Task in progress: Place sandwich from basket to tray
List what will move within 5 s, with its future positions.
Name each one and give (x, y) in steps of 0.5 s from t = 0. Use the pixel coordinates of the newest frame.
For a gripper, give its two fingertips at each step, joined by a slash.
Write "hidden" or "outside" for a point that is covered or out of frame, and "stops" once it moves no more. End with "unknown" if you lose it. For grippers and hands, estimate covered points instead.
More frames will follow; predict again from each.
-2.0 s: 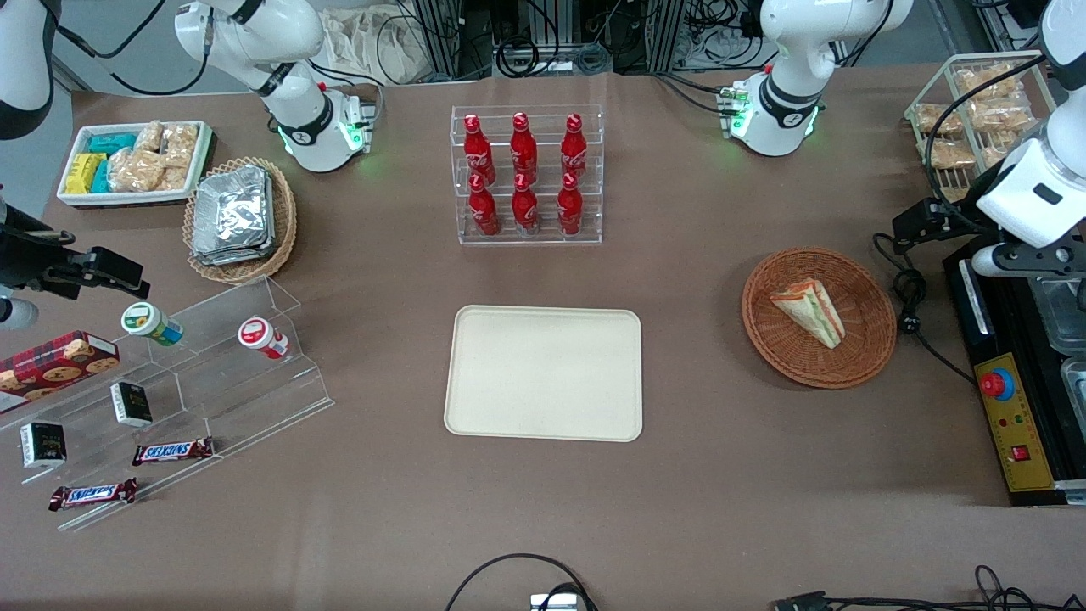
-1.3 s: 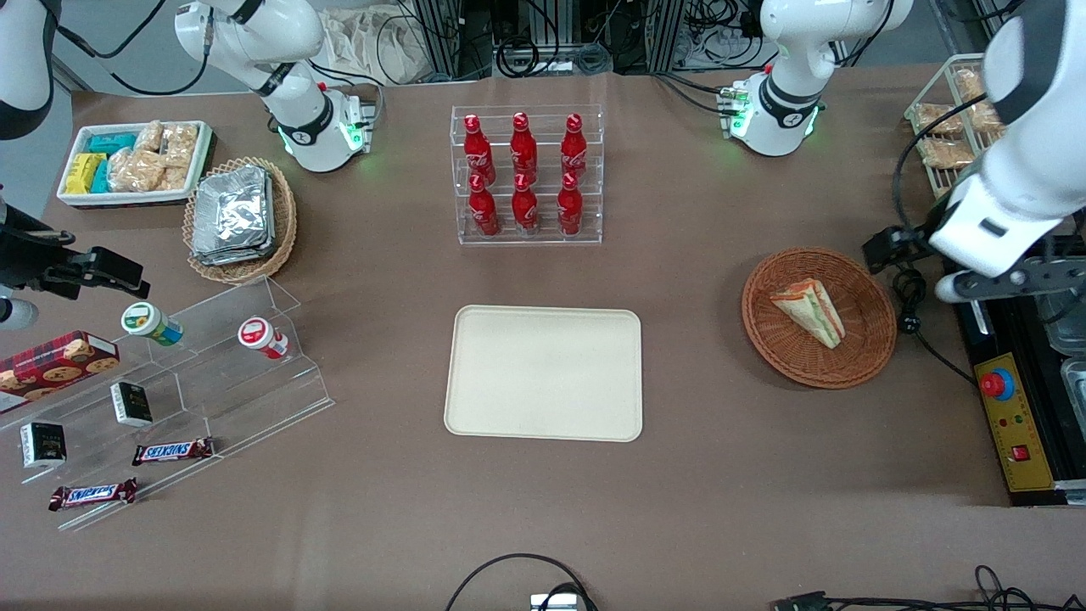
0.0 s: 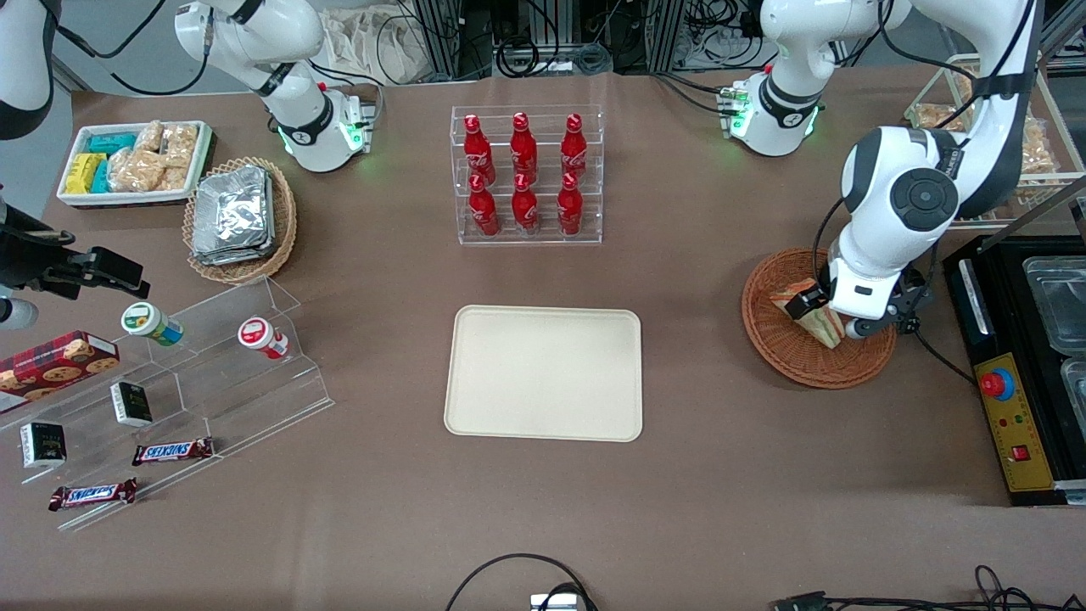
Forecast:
triangular sandwich: (811, 311) (811, 311) (811, 311) (811, 311) (811, 311) (814, 311) (817, 312) (807, 314) (776, 320) (739, 326) (668, 340)
gripper: (798, 314)/(841, 290) (792, 313)/(832, 289) (800, 313)/(837, 288) (794, 312)/(828, 287) (793, 317)/(825, 293) (793, 317)/(816, 300) (799, 314)/(812, 305) (815, 301)/(831, 295) (792, 300)/(809, 299) (731, 305)/(748, 306) (655, 314)/(672, 317)

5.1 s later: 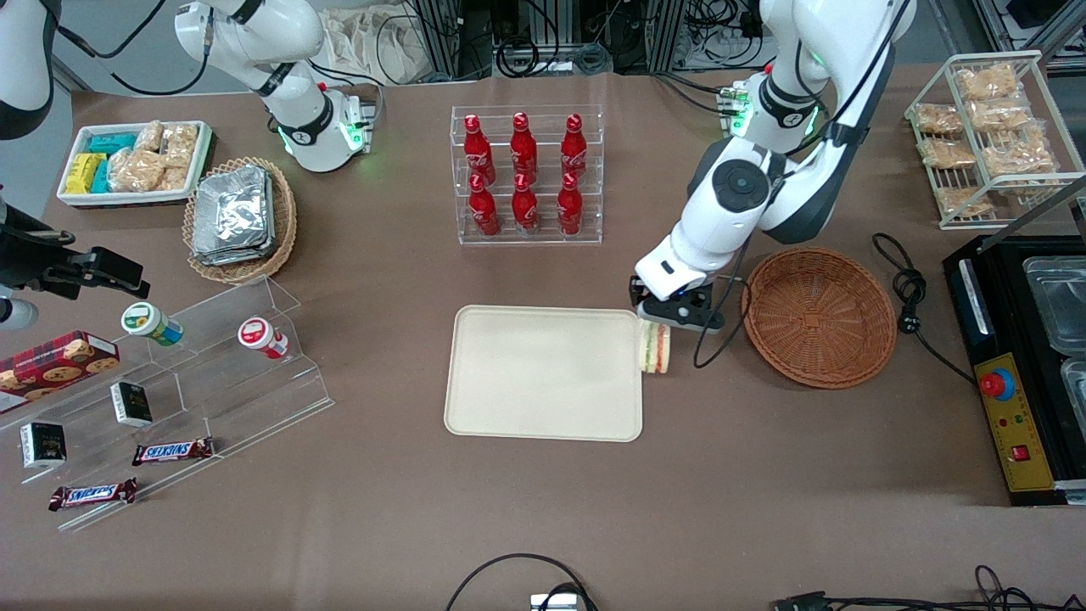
triangular sandwich: (653, 343) (625, 356) (605, 365) stops
gripper: (646, 317)/(663, 320) (613, 333)/(630, 337) (594, 346)/(611, 350) (597, 348)/(615, 352) (591, 349)/(618, 354) (580, 355)/(625, 360) (591, 367)/(642, 365) (694, 353)/(755, 341) (789, 344)/(856, 331) (833, 335)/(902, 322) (893, 314)/(967, 303)

